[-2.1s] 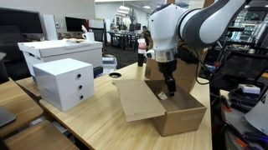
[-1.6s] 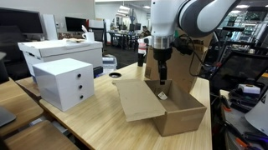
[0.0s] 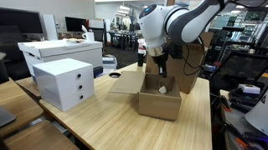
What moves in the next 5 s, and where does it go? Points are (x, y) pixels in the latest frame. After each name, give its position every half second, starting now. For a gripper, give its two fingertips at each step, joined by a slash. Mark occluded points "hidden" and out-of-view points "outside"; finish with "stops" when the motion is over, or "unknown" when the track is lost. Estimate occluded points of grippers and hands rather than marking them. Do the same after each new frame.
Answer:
small cardboard box with flap: (156, 95) (155, 97) (162, 98) (166, 102) stops
small white block: (163, 90) (164, 90) (158, 92) (160, 94) stops
gripper: (165, 75)/(165, 76) (167, 74)/(167, 76) (172, 67)/(172, 69) (171, 68)/(171, 69) (166, 74)/(165, 78) (165, 72)/(164, 78) (162, 73)/(160, 80) (164, 72)/(161, 80) (168, 77)/(164, 84) (172, 82)/(164, 90) (174, 86)/(165, 94)

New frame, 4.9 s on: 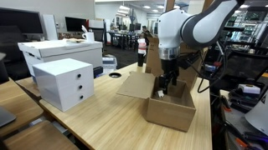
small cardboard box with flap: (166, 102) (168, 101) (168, 101) (166, 101) (163, 101) (162, 101) (162, 101) (162, 100) (160, 97) (155, 93) (152, 95)
small white block: (160, 94) (159, 93) (158, 93) (156, 93) (155, 94) (154, 94) (154, 94) hidden hidden hidden hidden
gripper: (174, 85)/(165, 93) (173, 88)/(164, 96) (168, 87)/(159, 95) (165, 87)/(157, 96) (163, 86)/(154, 94) (164, 88)/(154, 96) (166, 91)/(157, 99) (166, 92)/(157, 100) (160, 90)/(152, 97) (154, 92)/(151, 95) (151, 95)/(151, 95)

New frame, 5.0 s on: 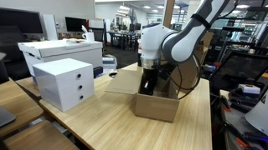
small cardboard box with flap: (152, 95) (153, 97) (155, 99) (155, 97) (155, 97) (155, 97) (153, 97) (151, 97) (151, 97) (149, 96) (142, 95)
gripper: (151, 95)/(151, 95) (152, 95)/(152, 95) (151, 84)/(149, 89) (152, 82)/(148, 92) (154, 85)/(149, 96) (153, 85)/(148, 96) (151, 77)/(145, 87) (154, 65)/(147, 72) (159, 73)/(154, 80) (158, 78)/(155, 82) (155, 79)/(155, 81)

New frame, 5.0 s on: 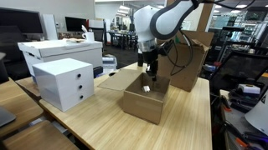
small cardboard box with flap: (142, 95) (137, 91) (135, 87) (134, 84) (131, 83) (130, 82) (133, 94) (133, 94) (133, 94) (131, 96) (134, 100)
small white block: (146, 89) (142, 84) (140, 81) (140, 81) (142, 89) (144, 97) hidden hidden hidden hidden hidden
gripper: (155, 79)/(155, 81) (151, 74)/(150, 75) (149, 70)/(148, 72) (148, 67)/(147, 68) (145, 66)/(144, 67) (145, 67)/(144, 68) (153, 78)/(151, 80) (159, 79)/(155, 85) (161, 80)/(156, 86) (158, 83)/(156, 85) (159, 84)/(159, 85)

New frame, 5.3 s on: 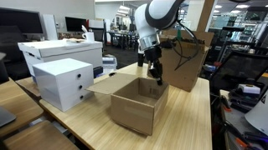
small cardboard box with flap: (136, 101) (141, 101) (138, 95) (134, 88) (131, 77) (128, 55) (130, 37) (135, 21) (143, 13) (148, 11) (152, 11)
gripper: (161, 84)/(160, 85) (166, 82)/(166, 83) (167, 80)/(167, 80) (164, 75)/(164, 76) (155, 62)/(155, 62) (154, 43)/(153, 43) (155, 27)/(154, 28) (161, 14)/(160, 15) (168, 7)/(167, 7) (172, 6)/(171, 7) (176, 5)/(174, 5)

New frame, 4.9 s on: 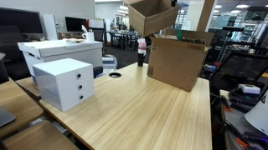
small cardboard box with flap: (151, 11) (159, 7) (169, 3) (175, 3) (178, 3) (178, 4) (176, 4) (175, 4) (174, 4) stops
gripper: (175, 6)/(174, 6) outside outside outside outside outside outside outside outside stops

